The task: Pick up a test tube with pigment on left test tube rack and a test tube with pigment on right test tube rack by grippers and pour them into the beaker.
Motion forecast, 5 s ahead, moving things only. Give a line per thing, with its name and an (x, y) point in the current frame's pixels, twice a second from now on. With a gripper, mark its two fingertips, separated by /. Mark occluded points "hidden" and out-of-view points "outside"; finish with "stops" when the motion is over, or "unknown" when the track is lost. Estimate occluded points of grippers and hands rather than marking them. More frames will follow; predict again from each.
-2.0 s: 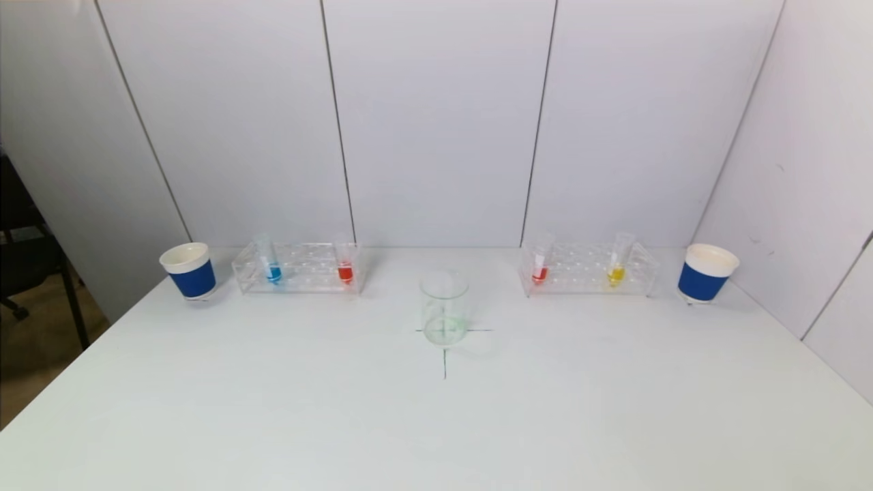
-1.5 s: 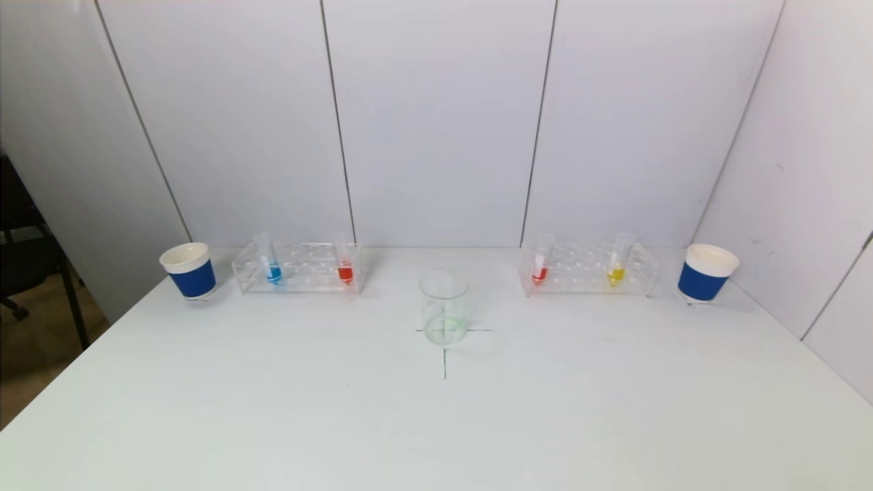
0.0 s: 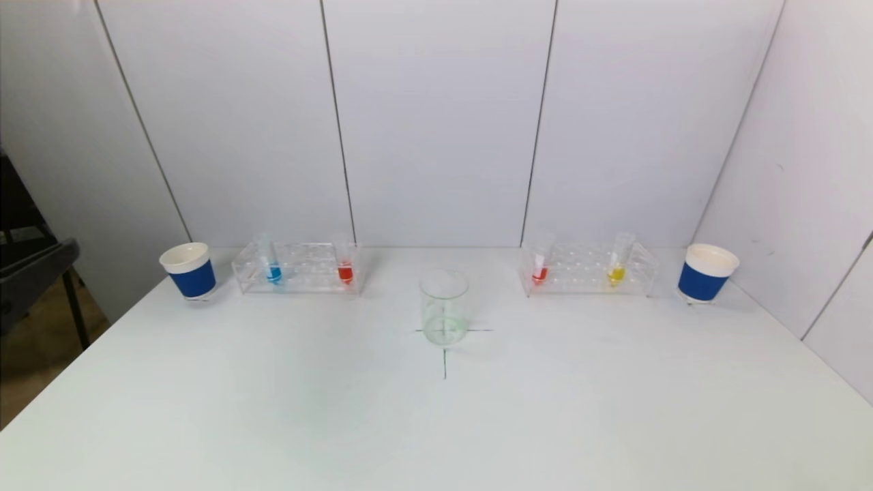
robot's left gripper: outside/(75, 251) (125, 226)/(200, 234) (176, 234)/(236, 239) (206, 248)/(259, 253) (221, 255)/(269, 259) (231, 255)/(277, 259) (234, 249)/(279, 252) stops

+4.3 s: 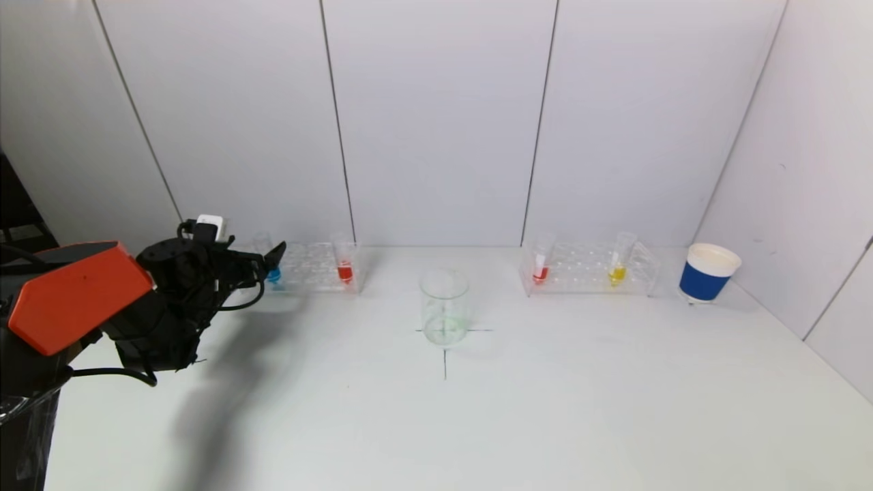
test tube with blue pigment: (269, 259) (269, 259) (269, 259) (269, 259) (269, 259) (269, 259) (269, 259) (269, 258) (269, 258) (267, 253) (261, 236)
robot's left gripper: (237, 241)/(282, 245) (236, 242)/(281, 246) (246, 242)/(291, 247) (250, 241)/(295, 247) (250, 242)/(295, 247) (249, 243)/(294, 247) (248, 243)/(294, 247) (258, 243)/(282, 246) (265, 244)/(275, 245) (264, 242)/(274, 243) (257, 224)/(268, 225)

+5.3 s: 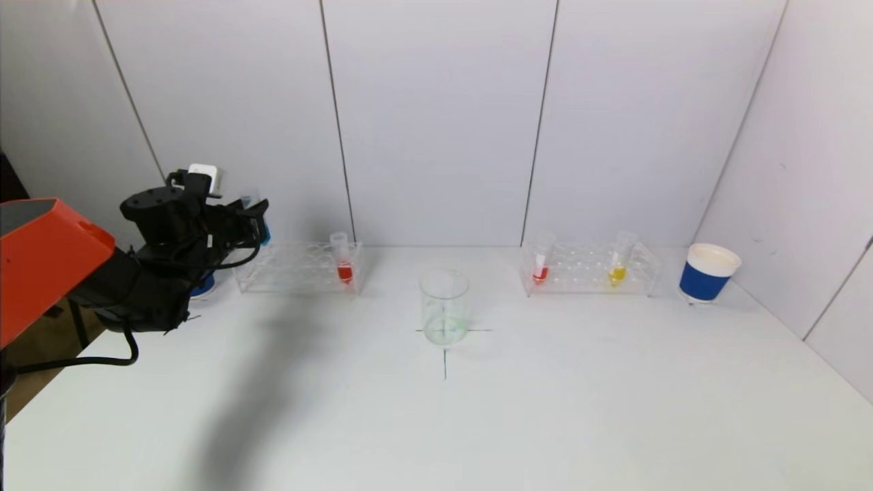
test tube with blue pigment: (258, 218) (277, 168) (344, 154) (389, 176) (424, 214) (438, 229) (436, 241) stops
robot's left gripper: (252, 204)/(264, 205) (270, 150)/(282, 152) (341, 136)/(352, 141) (393, 157)/(401, 166) (435, 196)/(439, 209) (451, 218)/(452, 233) (450, 233)/(450, 248) stops

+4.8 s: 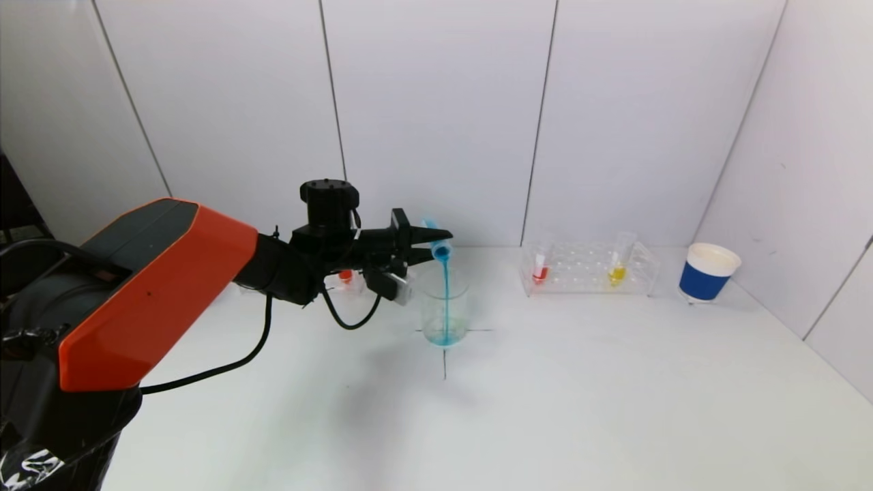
test tube with blue pigment: (435, 240) (434, 238) (432, 233) (428, 222) (424, 212) (407, 189) (365, 146) (337, 134) (257, 139) (183, 146) (181, 175)
robot's left gripper: (446, 236)/(444, 247) (446, 236)/(443, 247) (445, 234)/(442, 244) (443, 233)/(441, 243) (443, 231)/(440, 241) (424, 174)/(426, 188) (381, 130)/(390, 141) (343, 113)/(356, 120) (264, 113)/(279, 116) (177, 125)/(194, 126) (149, 152)/(165, 151)

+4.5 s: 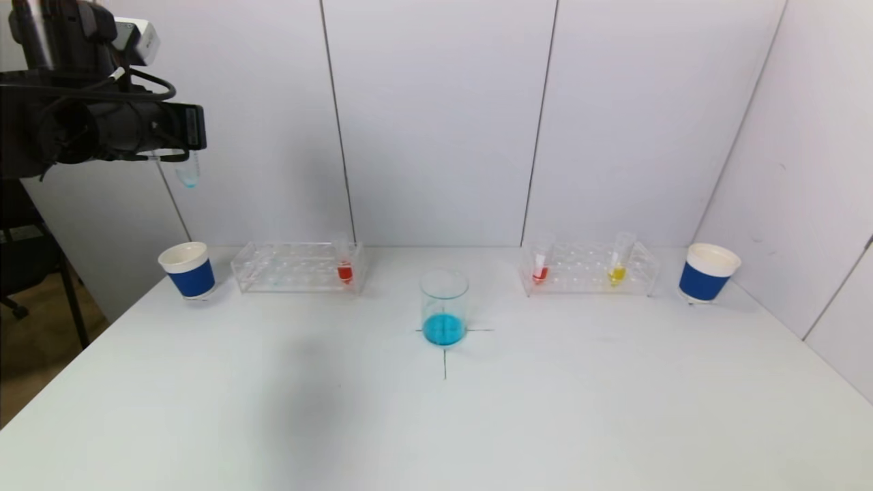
test tube with blue pigment: (183, 145) (181, 173) (180, 201) (179, 229) (187, 247) (188, 252) (187, 252) (186, 254) (187, 260) stops
robot's left gripper: (181, 123)/(198, 124) (149, 150)/(166, 149) (147, 175)/(162, 174) (165, 208)/(178, 207) (176, 223)/(188, 223) (177, 230)/(190, 229) (176, 229)/(189, 228) (171, 228)/(191, 227) (152, 228)/(205, 224) (144, 212)/(203, 208) (149, 201)/(215, 200)

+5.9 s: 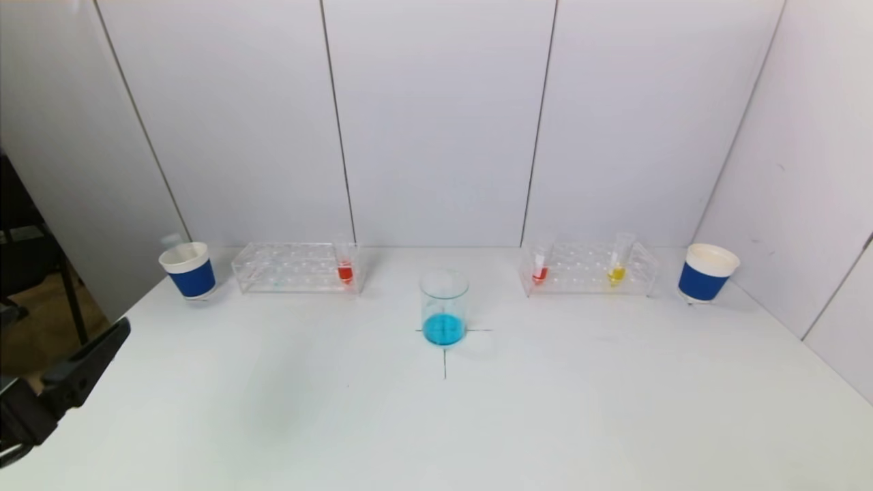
robot's left gripper: (22, 312)/(124, 319) outside outside outside outside stops
robot's right gripper: outside outside outside outside outside outside outside outside outside outside (761, 215)/(850, 214)

